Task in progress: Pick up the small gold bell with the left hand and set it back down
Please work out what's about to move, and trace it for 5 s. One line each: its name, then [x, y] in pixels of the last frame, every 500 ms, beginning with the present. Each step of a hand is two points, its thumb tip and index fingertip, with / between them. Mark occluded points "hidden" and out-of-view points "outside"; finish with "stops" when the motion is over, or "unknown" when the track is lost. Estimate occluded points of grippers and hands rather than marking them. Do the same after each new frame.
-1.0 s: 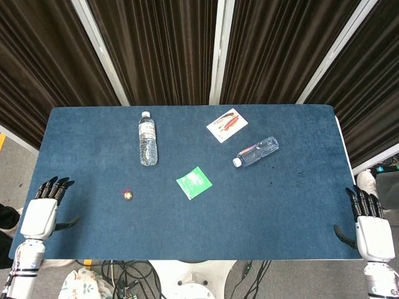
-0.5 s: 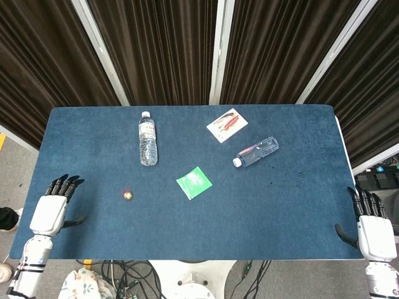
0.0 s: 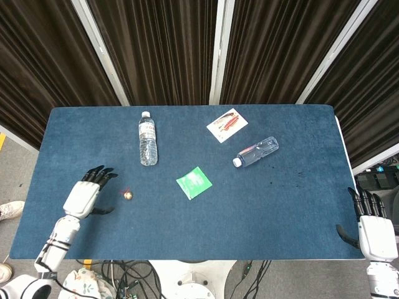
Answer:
small gold bell with red string: [128, 196] [128, 196] [128, 196] [128, 196] [128, 196] [129, 196] [129, 196] [129, 196] [120, 181] [102, 171] [109, 180]
left robot hand: [114, 208]/[118, 175] [123, 205]/[128, 179] [125, 198]/[129, 184] [127, 197]/[130, 187] [127, 197]/[130, 189] [127, 196]/[129, 189] [127, 196]/[128, 190] [127, 195]/[128, 190] [117, 181]/[117, 175] [100, 173]/[98, 168] [106, 181]/[105, 175]

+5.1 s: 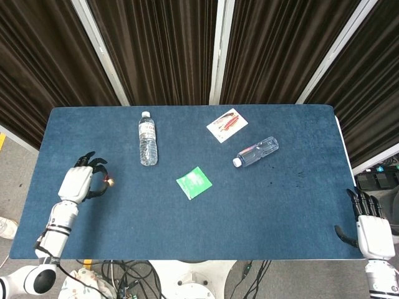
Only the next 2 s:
small gold bell with red string: [110, 182] [119, 188] [127, 196] stops
left robot hand: [107, 183]/[107, 176] [117, 189]/[116, 183] [125, 197]/[125, 191] [123, 197]/[124, 187] [116, 196]/[118, 171]

